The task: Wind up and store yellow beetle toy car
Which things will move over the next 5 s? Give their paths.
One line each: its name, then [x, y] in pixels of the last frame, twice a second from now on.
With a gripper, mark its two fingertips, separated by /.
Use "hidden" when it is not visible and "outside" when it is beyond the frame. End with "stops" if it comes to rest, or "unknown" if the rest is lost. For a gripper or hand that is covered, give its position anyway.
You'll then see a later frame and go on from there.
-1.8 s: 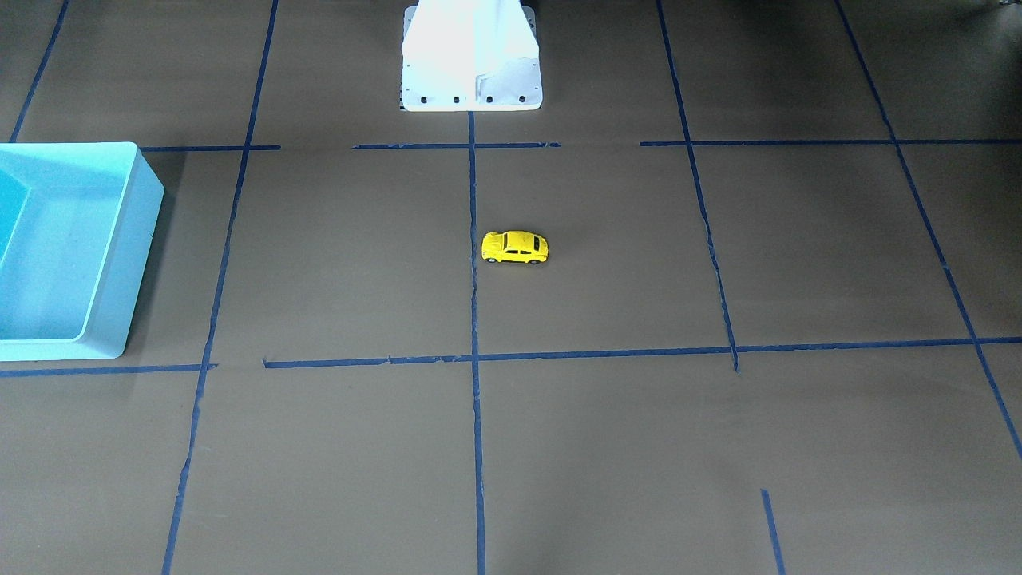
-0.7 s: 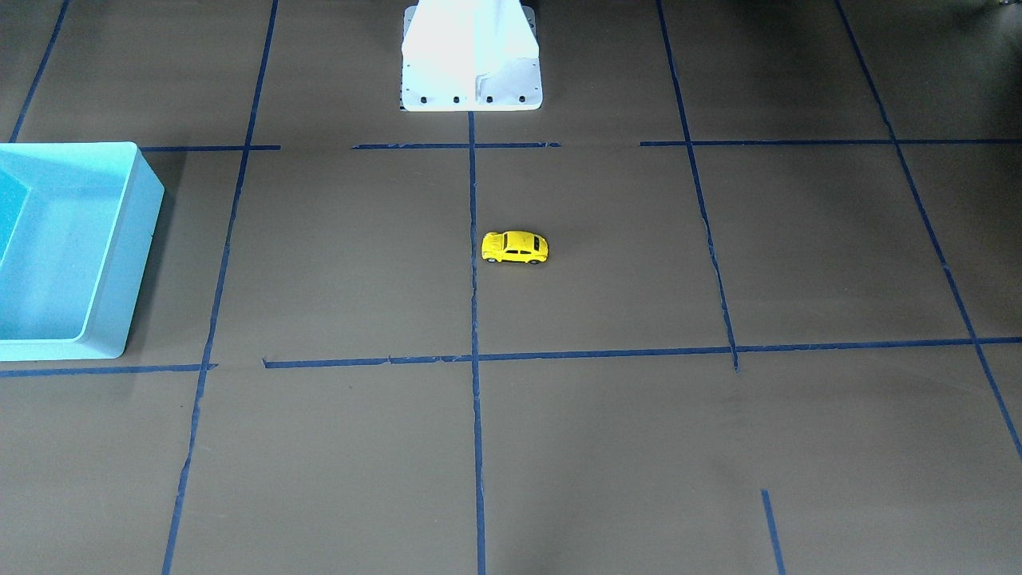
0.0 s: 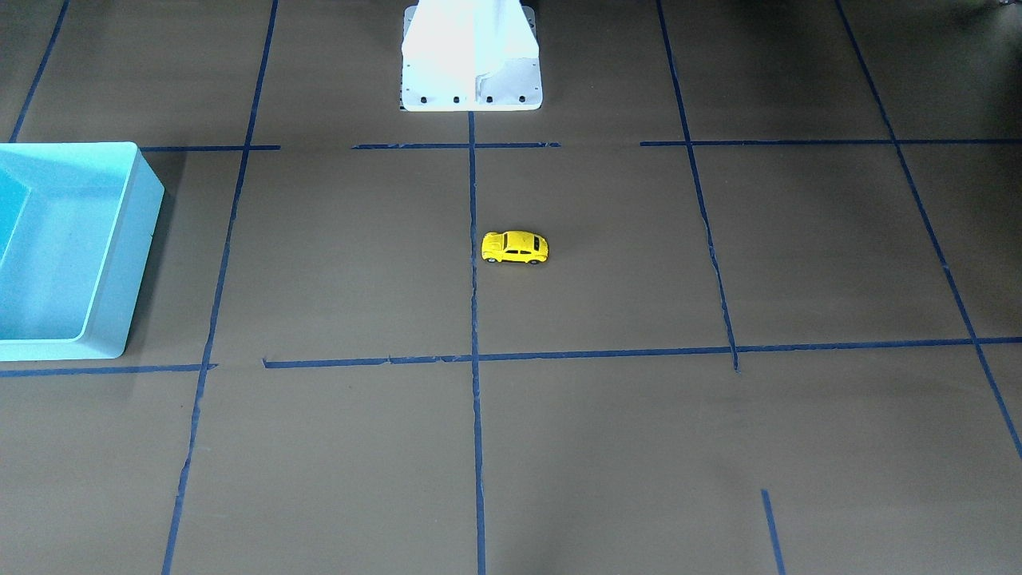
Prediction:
robot's left gripper: outside outside outside/[977, 131] [908, 166]/[836, 135] [761, 177]/[712, 138] [652, 178]/[632, 131] [582, 213]/[574, 166] [541, 239]/[539, 191] [523, 252]/[522, 204] [511, 269]/[512, 222] [507, 267]/[509, 220]

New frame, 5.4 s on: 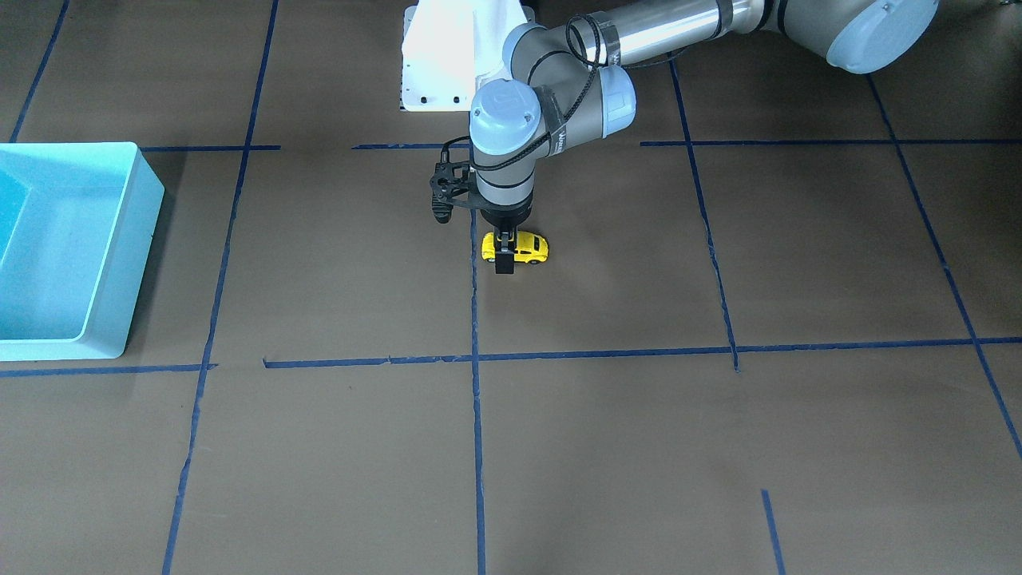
yellow beetle toy car: [514, 248] [514, 248] [514, 248] [513, 249] [510, 250] [507, 253] [505, 254] [508, 254] [526, 255] [581, 260] [521, 265]
robot's left gripper: [507, 267]/[508, 221] [504, 270]/[506, 224] [502, 268]/[504, 226] [502, 262]/[503, 237] [498, 263]/[500, 237] [493, 268]/[494, 242] [493, 267]/[493, 242] [497, 267]/[497, 242] [514, 270]/[514, 245] [561, 276]/[560, 251] [623, 275]/[620, 243]

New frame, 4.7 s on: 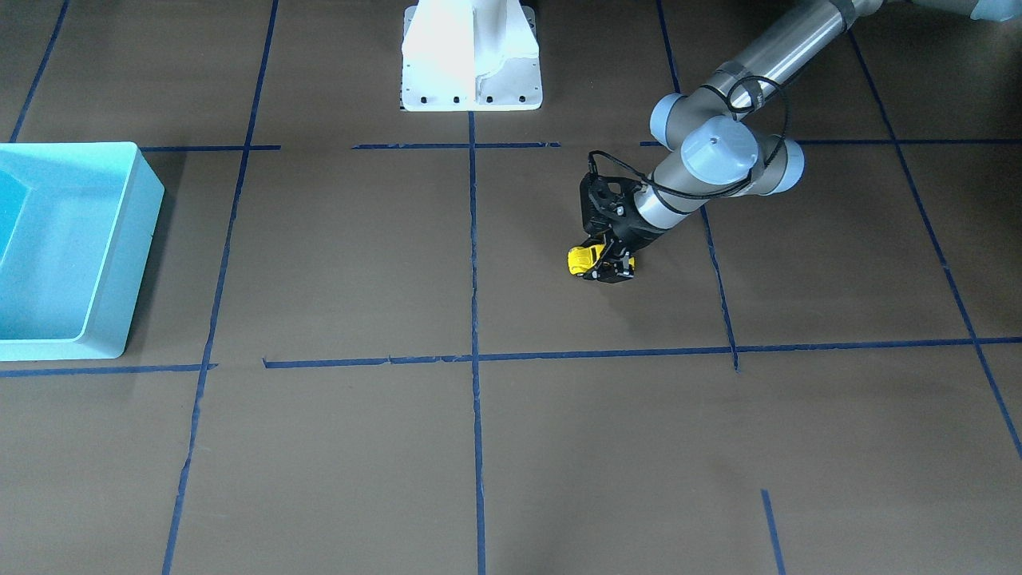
yellow beetle toy car: [602, 262] [468, 267] [333, 273] [199, 278] stops
robot's left gripper: [588, 276]/[586, 250] [643, 280]/[637, 235] [669, 284]/[660, 236] [717, 283]/[700, 229] [760, 267]/[734, 210] [836, 251]/[795, 202] [974, 248]/[909, 219] outside/[988, 216] outside outside outside
robot's right gripper: outside outside outside outside outside outside outside [67, 225]/[3, 270] [159, 218]/[125, 270] [180, 236]/[166, 288] [196, 248]/[187, 299]

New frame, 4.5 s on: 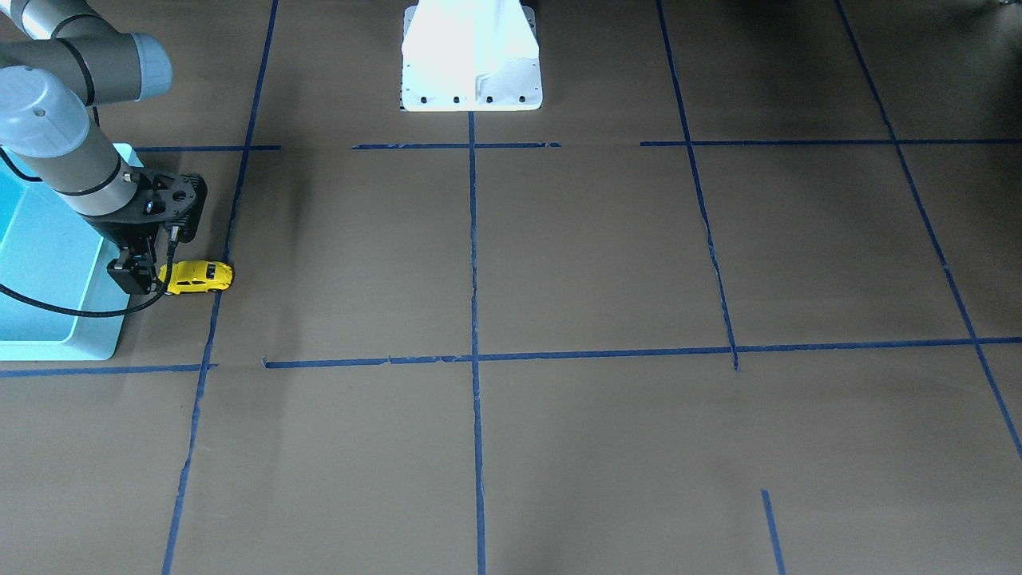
yellow beetle toy car: [195, 278] [195, 278] [196, 278] [190, 280] [156, 279] [86, 257] [16, 234] [22, 244] [31, 252] [39, 252] [44, 255]
robot's right gripper: [181, 237]/[167, 289] [197, 249]/[188, 299] [204, 253]/[196, 301] [202, 272]/[199, 296] [182, 260]/[176, 285] [77, 216]/[71, 242] [14, 216]/[7, 242] [28, 240]/[21, 265] [45, 240]/[38, 264] [48, 240]/[42, 264] [53, 228]/[43, 270]

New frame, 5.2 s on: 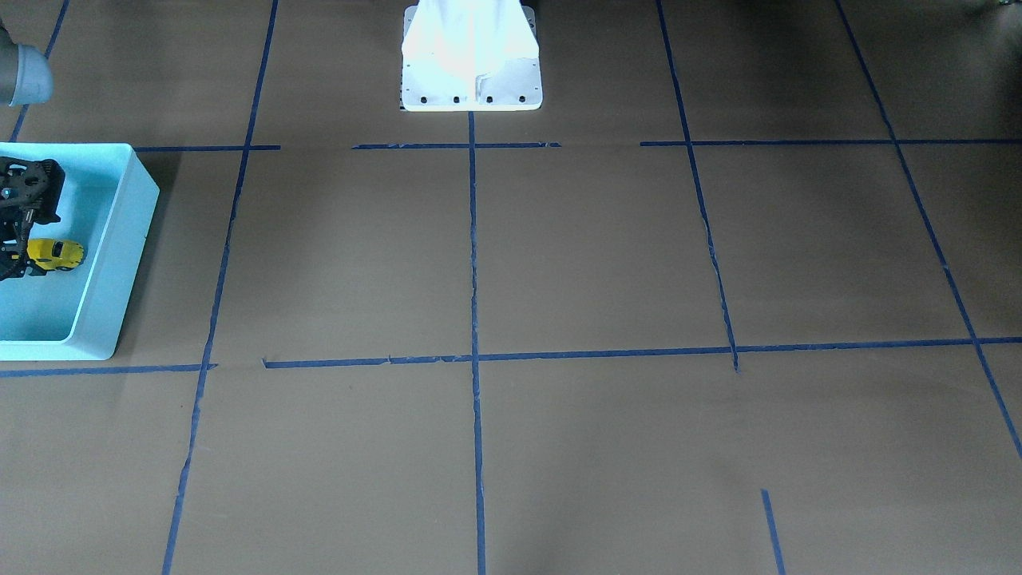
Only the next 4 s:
robot's right gripper: [53, 218]/[39, 268] [4, 204]/outside outside outside outside outside outside stops

